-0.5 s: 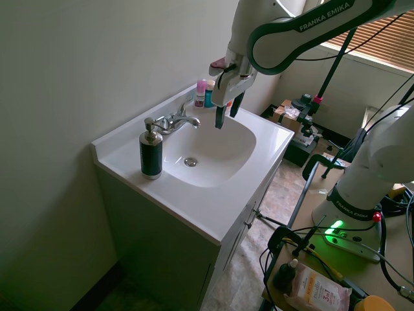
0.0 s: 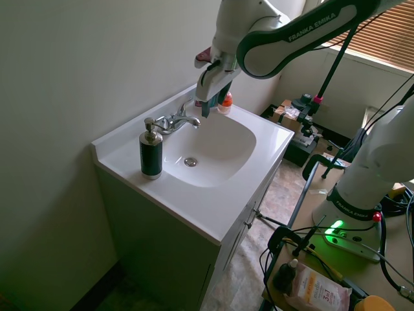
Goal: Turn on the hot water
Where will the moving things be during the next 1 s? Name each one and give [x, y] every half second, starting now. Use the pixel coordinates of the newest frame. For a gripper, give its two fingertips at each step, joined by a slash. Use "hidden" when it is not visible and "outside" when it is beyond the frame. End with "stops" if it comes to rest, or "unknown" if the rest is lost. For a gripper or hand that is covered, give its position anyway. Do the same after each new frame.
robot gripper: [205, 117]/[220, 104] [172, 109]/[188, 93] [151, 112]/[169, 96]

